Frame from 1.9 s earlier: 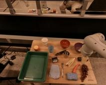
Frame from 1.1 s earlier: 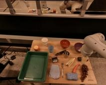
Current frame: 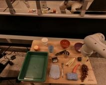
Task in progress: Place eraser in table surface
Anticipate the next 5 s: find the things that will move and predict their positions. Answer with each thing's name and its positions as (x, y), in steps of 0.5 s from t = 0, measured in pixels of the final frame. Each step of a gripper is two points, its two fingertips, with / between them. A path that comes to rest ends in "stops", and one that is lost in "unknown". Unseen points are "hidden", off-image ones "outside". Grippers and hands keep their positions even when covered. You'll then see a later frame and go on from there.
robot's right gripper: (82, 62)/(79, 50) (82, 62)/(80, 50) (85, 61)/(83, 50) (85, 62)/(83, 50) (86, 63)/(82, 52) (86, 64)/(82, 54) (86, 62)/(82, 52) (87, 62)/(83, 53) (87, 62)/(83, 53) stops

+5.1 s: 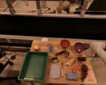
black eraser: (82, 59) (82, 59) (82, 59) (82, 59) (82, 59) (83, 56) (83, 55) (83, 56) (83, 57) (83, 57) (83, 58)
robot's right gripper: (86, 62)/(83, 53) (86, 62)/(83, 53) (85, 63)/(82, 54) (84, 61)/(82, 56) (84, 58)/(83, 57) (84, 56)/(84, 55) (85, 55)/(85, 54) (85, 55)/(84, 55) (84, 56)/(84, 56) (84, 57)/(84, 56) (84, 58)/(83, 55)

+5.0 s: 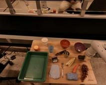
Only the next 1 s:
robot's right gripper: (84, 58)/(83, 55) (85, 61)/(83, 52) (85, 61)/(83, 52)

